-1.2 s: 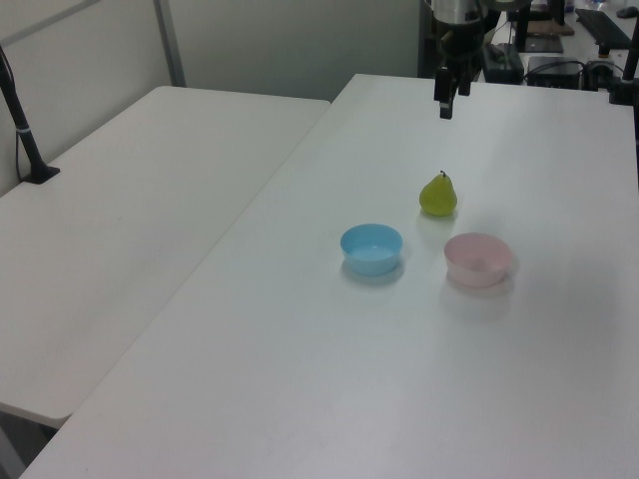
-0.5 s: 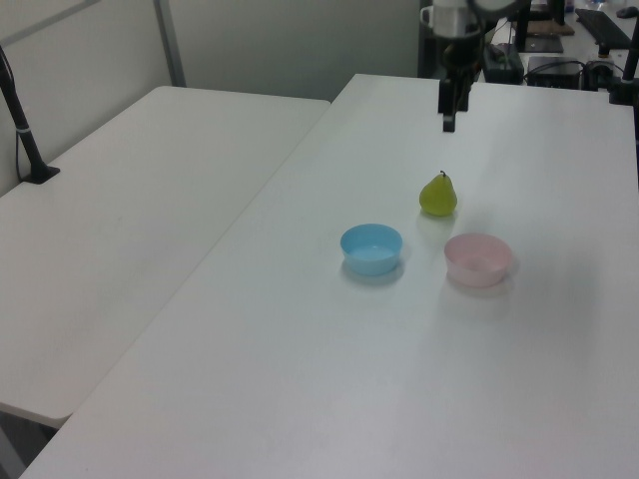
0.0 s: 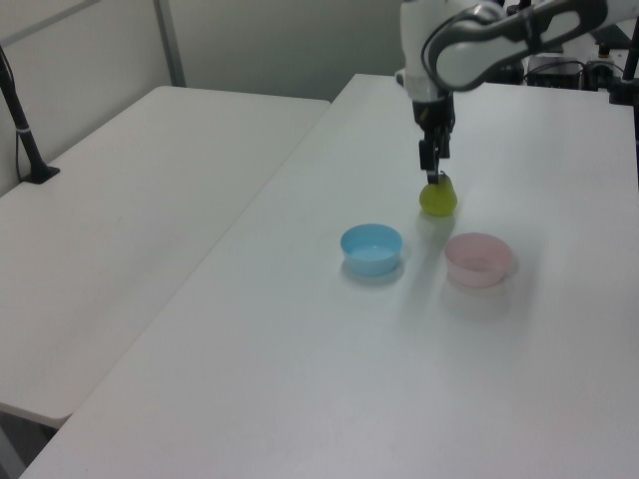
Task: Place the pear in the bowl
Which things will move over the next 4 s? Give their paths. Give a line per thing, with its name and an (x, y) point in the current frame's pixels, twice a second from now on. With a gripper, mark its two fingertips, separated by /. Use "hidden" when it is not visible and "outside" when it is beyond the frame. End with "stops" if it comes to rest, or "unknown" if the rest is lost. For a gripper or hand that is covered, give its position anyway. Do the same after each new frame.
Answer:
green pear: (438, 197) (438, 197) (436, 186) (449, 163) (466, 178) (472, 228) (474, 255) stops
gripper: (444, 162)/(434, 185) (439, 184)/(432, 210) (436, 185)/(431, 205) (449, 130)/(443, 148) (460, 176)/(464, 198) (468, 230)/(476, 254) (460, 237)/(470, 270) (453, 188)/(456, 219) (478, 106)/(467, 130)

